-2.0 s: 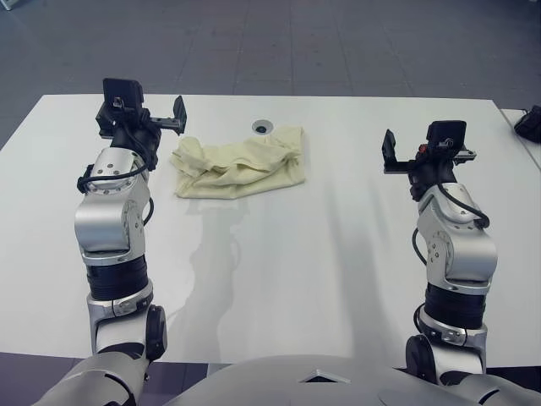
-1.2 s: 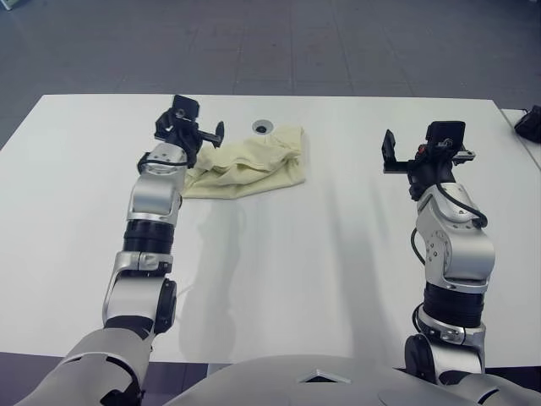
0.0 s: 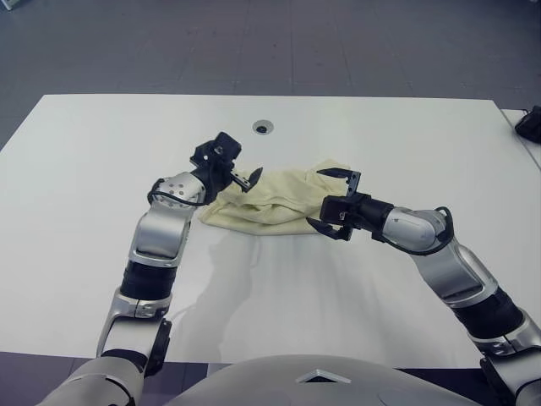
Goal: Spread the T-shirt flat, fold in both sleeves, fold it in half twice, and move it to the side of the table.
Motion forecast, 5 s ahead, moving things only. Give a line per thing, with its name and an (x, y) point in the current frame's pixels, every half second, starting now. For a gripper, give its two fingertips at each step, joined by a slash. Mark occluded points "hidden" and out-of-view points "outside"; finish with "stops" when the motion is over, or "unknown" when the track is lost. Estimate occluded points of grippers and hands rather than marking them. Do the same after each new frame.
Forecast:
pale yellow T-shirt: (277, 200) (277, 200) (277, 200) (277, 200) (277, 200) (278, 193) (280, 181) (285, 165) (295, 143) (306, 120) (297, 165)
left gripper: (211, 142)/(262, 167) (194, 124)/(248, 150) (192, 124)/(247, 150) (190, 120)/(237, 156) (215, 148)/(236, 186) (235, 153)/(240, 181) (239, 130)/(241, 142) (241, 114)/(243, 117) (240, 109)/(243, 112) (240, 104)/(243, 107) (226, 149)/(228, 160)
right gripper: (306, 218)/(316, 172) (309, 215)/(313, 175) (308, 205)/(309, 185) (314, 204)/(314, 196) (317, 202)/(316, 198) (323, 176)/(322, 171) (332, 135)/(333, 130) (343, 106)/(345, 101) (357, 96)/(360, 91) (372, 86)/(374, 81) (368, 140)/(372, 129)

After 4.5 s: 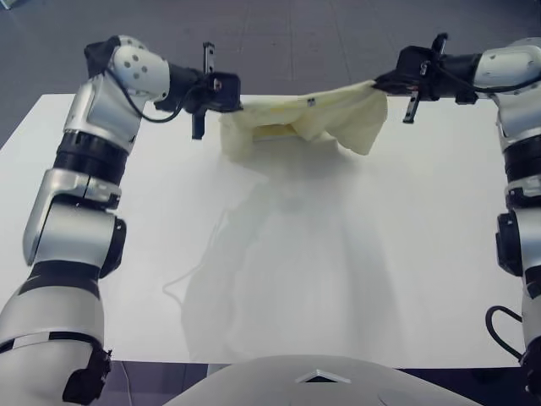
pale yellow T-shirt: (306, 120) (297, 165) (288, 210) (282, 237) (285, 240) (285, 240) (285, 240) (284, 240) (270, 234) (274, 234) (277, 234)
left gripper: (240, 104)/(243, 107) (226, 149)/(228, 160) (212, 194)/(213, 213) (194, 203)/(200, 230) (156, 193)/(187, 233) (172, 226)/(194, 241) (178, 232)/(189, 241) (178, 230)/(180, 233) (167, 214)/(169, 217) (203, 222)/(205, 224) (231, 209)/(237, 215)
right gripper: (372, 86)/(374, 81) (368, 140)/(372, 129) (363, 194)/(370, 176) (351, 234)/(362, 207) (367, 255)/(380, 213) (369, 174)/(410, 132) (371, 166)/(414, 124) (372, 165)/(415, 123) (374, 163)/(416, 121) (369, 167)/(410, 126) (364, 174)/(405, 136)

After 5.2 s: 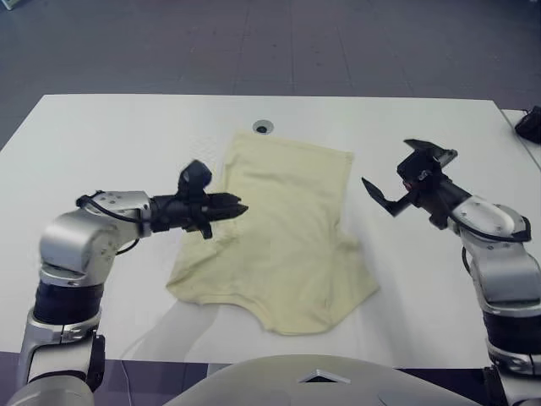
pale yellow T-shirt: (277, 234) (277, 234) (277, 234) (277, 234) (282, 235) (288, 235) (291, 234) stops
left gripper: (241, 199)/(249, 207) (196, 175)/(221, 186) (185, 171)/(216, 183) (183, 172)/(218, 185) (182, 172)/(219, 185) (186, 171)/(222, 185) (191, 171)/(227, 185) (193, 177)/(227, 192) (191, 186)/(224, 203) (192, 194)/(221, 219) (193, 253)/(194, 304)
right gripper: (362, 177)/(403, 140) (360, 278)/(387, 254) (363, 296)/(380, 279) (366, 292)/(376, 283) (379, 282)/(385, 277) (371, 269)/(377, 265) (344, 259)/(352, 253) (341, 256)/(352, 242) (353, 259)/(370, 232) (341, 271)/(362, 230) (404, 307)/(405, 256)

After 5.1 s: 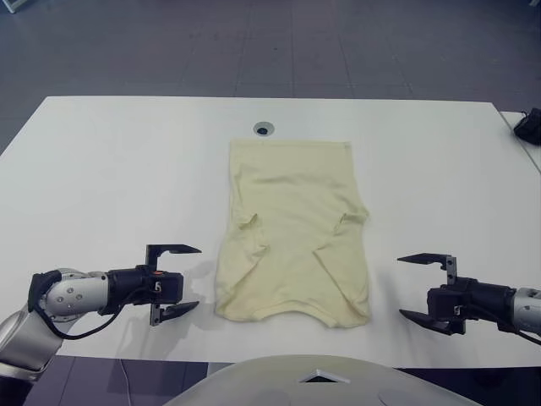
pale yellow T-shirt: (292, 234) (292, 235) (292, 237) (292, 237) (289, 264) (289, 248) (289, 233) (288, 217) (287, 211) (287, 206) (287, 206)
left gripper: (202, 251)/(200, 302) (227, 274)/(222, 309) (228, 296)/(225, 304) (230, 296)/(228, 299) (220, 338)/(219, 343) (221, 283)/(221, 288) (223, 227)/(223, 232) (224, 172)/(226, 177) (224, 167)/(226, 171) (225, 162)/(226, 165) (198, 118)/(211, 123)
right gripper: (399, 310)/(396, 259) (364, 311)/(362, 265) (357, 310)/(353, 284) (358, 305)/(354, 300) (363, 332)/(358, 327) (356, 279)/(354, 273) (349, 226)/(349, 219) (342, 173)/(344, 166) (342, 173)/(344, 166) (342, 172)/(345, 167) (339, 140)/(352, 128)

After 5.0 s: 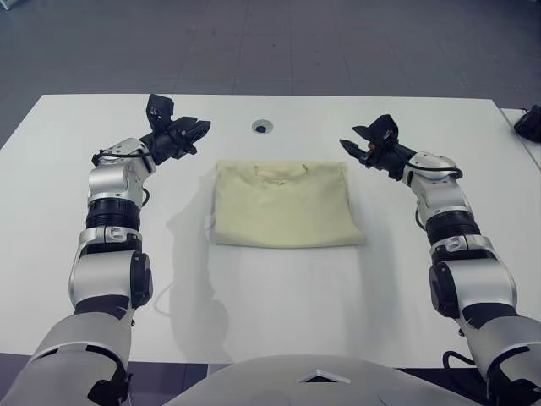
pale yellow T-shirt: (287, 206) (287, 206) (286, 219) (285, 233) (284, 246) (295, 235) (301, 230) (303, 229) (305, 228) (301, 238) (297, 248)
left gripper: (198, 118)/(211, 123) (227, 191)/(239, 225) (214, 164)/(227, 204) (202, 136)/(215, 182) (190, 109)/(203, 161) (195, 157)/(205, 205) (214, 197)/(218, 239) (241, 230)/(240, 268) (269, 263)/(262, 296) (260, 278)/(256, 305) (251, 293)/(250, 313)
right gripper: (339, 140)/(352, 128) (321, 162)/(334, 129) (321, 192)/(330, 152) (321, 221)/(326, 175) (320, 250)/(322, 199) (331, 252)/(335, 205) (341, 260)/(344, 218) (351, 274)/(348, 234) (361, 288)/(353, 250) (358, 296)/(351, 268) (355, 304)/(349, 285)

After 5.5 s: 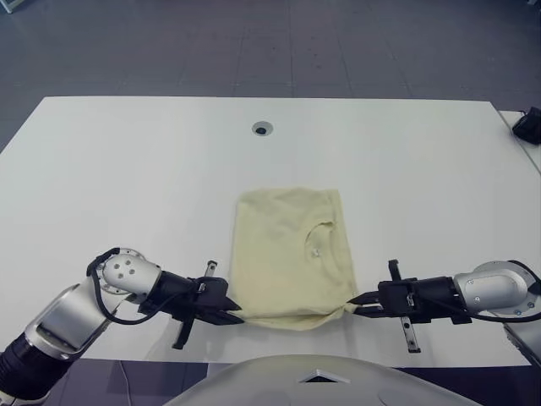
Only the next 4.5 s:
pale yellow T-shirt: (292, 258) (292, 238) (292, 224) (291, 217) (291, 214) (292, 212) (295, 208) (414, 192) (448, 194) (454, 202)
left gripper: (242, 309)/(244, 321) (242, 237)/(247, 249) (244, 189)/(251, 200) (249, 177)/(256, 187) (258, 171)/(267, 192) (268, 172)/(279, 206) (249, 114)/(270, 144) (225, 116)/(259, 134) (199, 128)/(242, 138) (172, 138)/(223, 142)
right gripper: (352, 312)/(347, 302) (343, 248)/(345, 238) (335, 206)/(341, 196) (328, 196)/(335, 188) (305, 200)/(314, 180) (280, 214)/(289, 178) (285, 224)/(294, 190) (395, 193)/(435, 185) (399, 170)/(450, 169) (370, 152)/(424, 151)

